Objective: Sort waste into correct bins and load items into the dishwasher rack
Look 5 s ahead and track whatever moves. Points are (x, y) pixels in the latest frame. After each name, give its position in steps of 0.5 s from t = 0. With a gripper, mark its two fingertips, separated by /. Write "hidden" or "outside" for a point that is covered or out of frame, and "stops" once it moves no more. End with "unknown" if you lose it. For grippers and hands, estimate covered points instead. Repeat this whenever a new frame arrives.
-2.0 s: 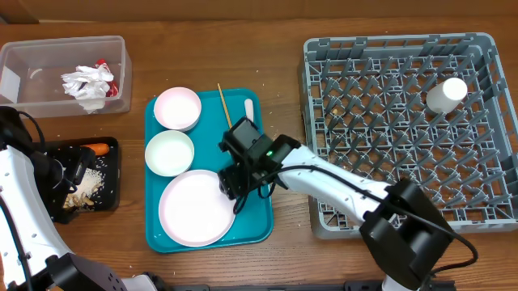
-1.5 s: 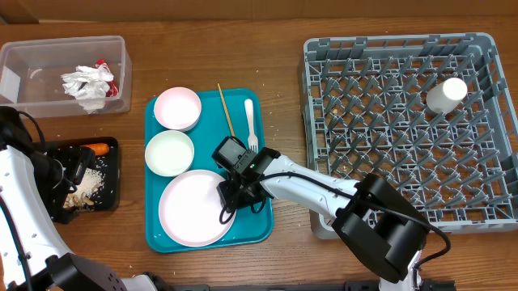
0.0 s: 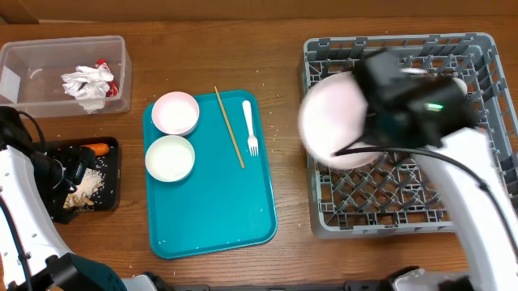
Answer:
pink plate: (340, 120) (464, 60) hidden (495, 125) stops
robot's right gripper: (392, 133)/(393, 133) (502, 106)/(502, 106) outside outside (516, 140)/outside (492, 117)/(510, 127) (327, 78)/(350, 84) (236, 115)/(257, 112) (218, 130)/(235, 126) (223, 133)/(238, 129) (226, 135)/(237, 132)

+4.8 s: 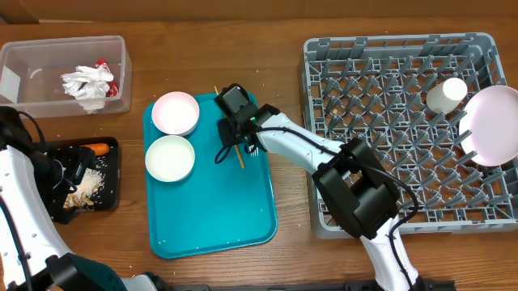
wooden chopstick: (229, 127) (228, 127) (227, 128) (253, 110) (343, 92) (391, 95) (387, 99) (366, 109) (349, 117) stops
robot's right gripper: (226, 132)/(237, 130) (224, 140)/(233, 136) (228, 139)/(229, 139) (246, 119)/(247, 119) (362, 107)/(363, 107) (394, 114)/(395, 115) (388, 102)/(393, 102) (384, 115)/(389, 115) (324, 102)/(354, 98) (218, 117)/(251, 100) (226, 127)/(259, 119)

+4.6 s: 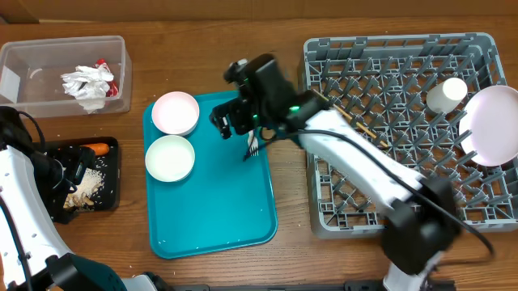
white plastic fork: (250, 128) (250, 128) (250, 128) (250, 128) (249, 130) (248, 130) (247, 131) (247, 132) (246, 131) (261, 115) (315, 83)
robot's right gripper: (212, 120)/(245, 106) (226, 126)/(259, 118) (223, 129)/(257, 121) (220, 134)/(254, 125) (223, 138)/(253, 131) (239, 140)/(257, 138) (239, 145)/(251, 144) (242, 148)/(249, 147) (241, 151)/(248, 150) (237, 141)/(245, 140) (324, 98)/(333, 98)

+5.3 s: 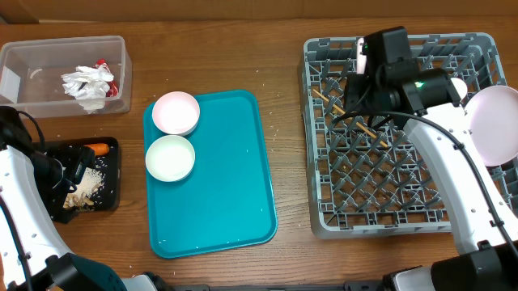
white plastic fork: (359, 68) (339, 86) (322, 97) (320, 84) stops
white bowl: (170, 158) (170, 158) (170, 158) (170, 158) (170, 158) (170, 158) (176, 162) (188, 165) (203, 164) (217, 163) (220, 162)
robot's right gripper: (351, 95)/(360, 96) (327, 106)/(335, 107) (315, 111)/(333, 111) (277, 100)/(311, 102) (182, 150)/(219, 143) (187, 164)/(215, 160) (190, 167)/(208, 165) (215, 170)/(220, 169) (238, 160)/(244, 160) (217, 138)/(257, 137) (191, 166)/(219, 159)

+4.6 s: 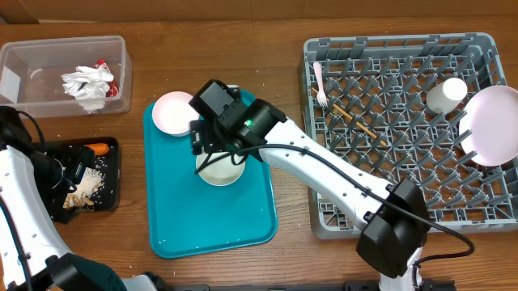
white bowl: (220, 162) (220, 162) (220, 163) (221, 168) (225, 171) (268, 147) (332, 118) (384, 138) (406, 152) (388, 158) (383, 165)
robot's right gripper: (199, 140)/(240, 137) (192, 170)/(218, 163) (192, 189)/(211, 182) (199, 185)/(207, 182) (206, 181)/(207, 181) (224, 160)/(224, 160) (325, 103)/(325, 103) (404, 106)/(405, 106) (403, 143)/(403, 143) (396, 144)/(396, 144) (387, 156)/(387, 156)

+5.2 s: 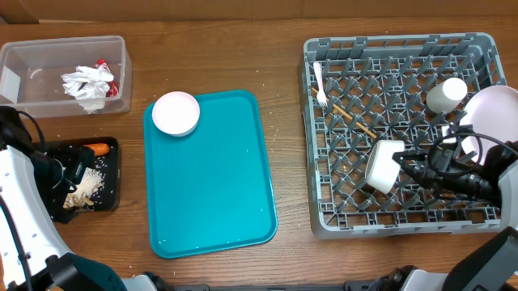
pink plate: (495, 125) (495, 118) (490, 108) stops
wooden chopstick: (349, 117) (349, 123) (349, 131) (349, 134) (349, 134) hidden hidden hidden (349, 134) hidden hidden
white plastic fork: (320, 84) (316, 92) (312, 105) (310, 111) stops
white bowl: (384, 166) (401, 160) (430, 158) (422, 154) (384, 160) (357, 162) (345, 152) (349, 141) (361, 133) (365, 131) hidden
white cup: (447, 95) (444, 92) (436, 88) stops
robot's right gripper: (392, 157)/(393, 157) (415, 150)/(415, 151) (445, 157)/(445, 157) (414, 147)/(414, 147) (360, 159)/(360, 159) (333, 161)/(333, 161) (314, 153)/(316, 154) (309, 138)/(310, 138) (307, 128)/(309, 130) (311, 135)/(332, 139) (324, 170)/(344, 171)

